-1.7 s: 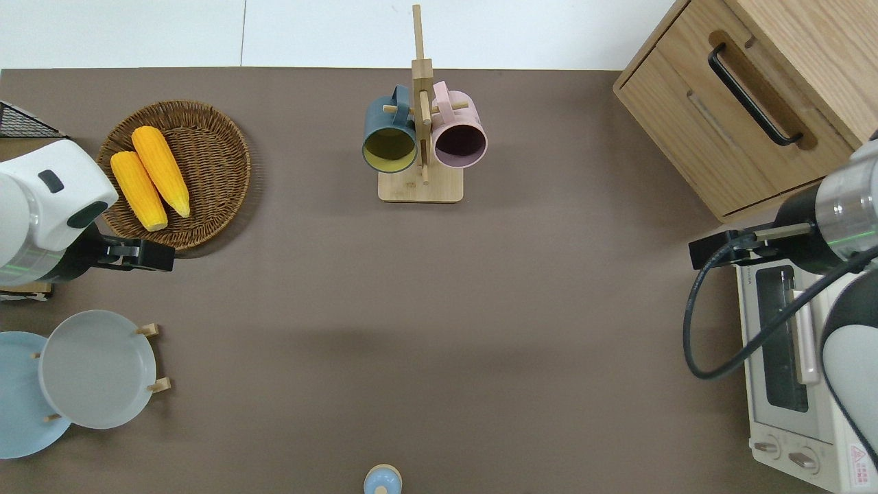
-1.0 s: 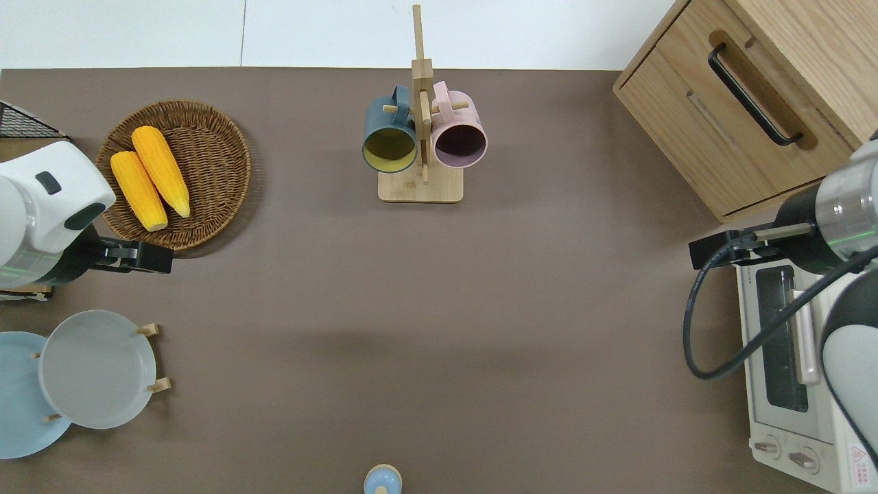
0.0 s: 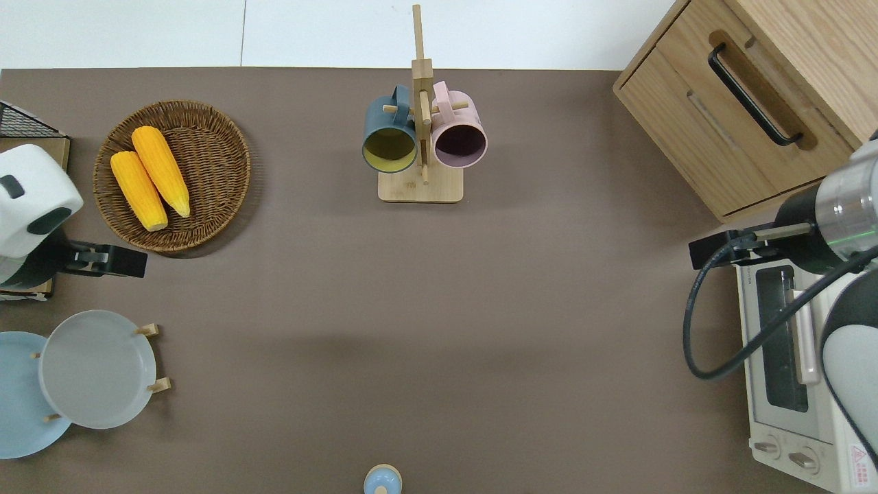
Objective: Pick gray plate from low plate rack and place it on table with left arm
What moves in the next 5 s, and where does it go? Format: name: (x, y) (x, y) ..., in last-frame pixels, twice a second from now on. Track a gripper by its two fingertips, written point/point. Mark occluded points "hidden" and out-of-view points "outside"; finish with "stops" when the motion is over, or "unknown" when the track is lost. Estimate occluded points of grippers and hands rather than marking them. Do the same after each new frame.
gray plate: (97, 369) (97, 369) (97, 369) (97, 369) (97, 369) (97, 369) (97, 369) (97, 369) (80, 371) (52, 376) (23, 381)
robot's left gripper: (91, 273)/(14, 270) (3, 301)/outside (12, 326)/outside (48, 348)/outside (74, 353)/(10, 357) (101, 361)/(42, 365) (93, 363)/(60, 365) (80, 363)/(76, 363) (63, 363)/(59, 364) (24, 363)/(20, 364) outside

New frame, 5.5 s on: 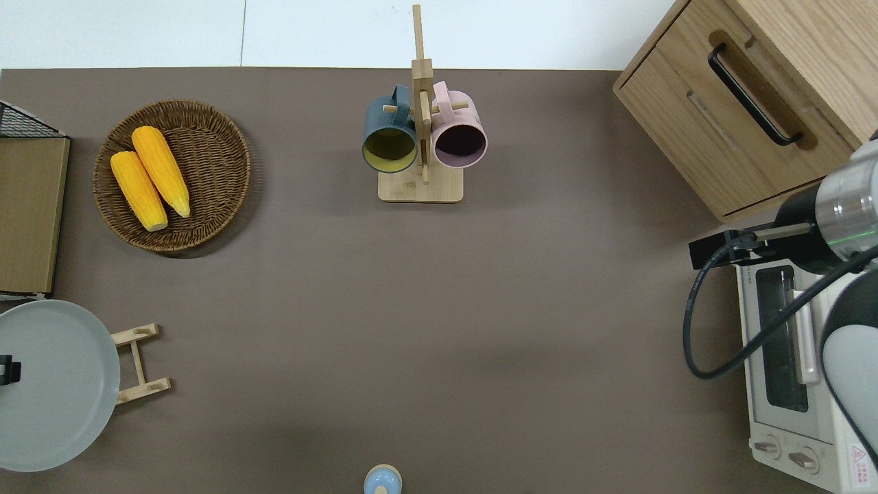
gray plate: (38, 386) (101, 388) (168, 388) (200, 388) (220, 390) (229, 392) (239, 387) (251, 380) (255, 379) stops
robot's left gripper: (21, 373)/(16, 374) (90, 375)/(86, 375) (157, 377)/(154, 377) (184, 375)/(181, 375) (207, 375)/(204, 375) (218, 379)/(216, 379) (230, 378)/(227, 378) (238, 370)/(236, 369) (242, 367)/(240, 367) (247, 368)/(233, 365) (244, 360)/(212, 354)

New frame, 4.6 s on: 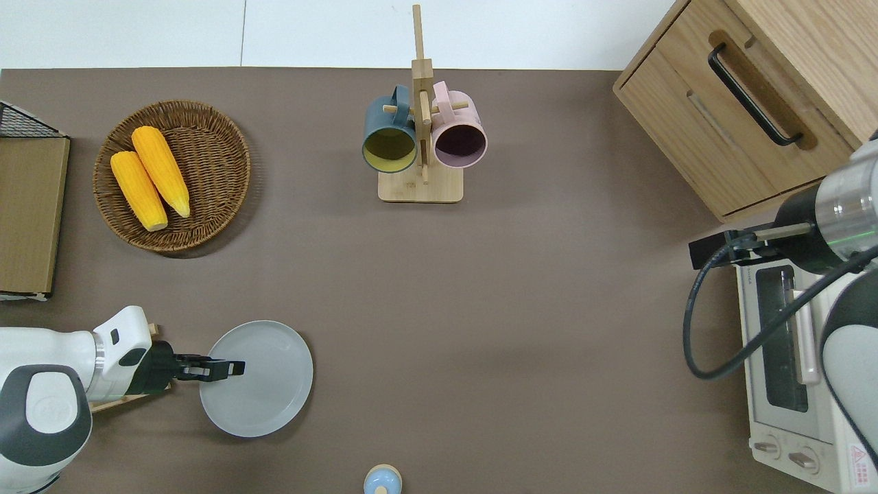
robot's left gripper: (248, 368)/(229, 364) (243, 359)/(210, 352) (226, 337)/(189, 332) (192, 320)/(147, 319) (106, 300)/(46, 307) (30, 293)/outside outside (26, 310)/outside (90, 301)/(10, 310) (110, 284)/(36, 293) (112, 285)/(37, 292)

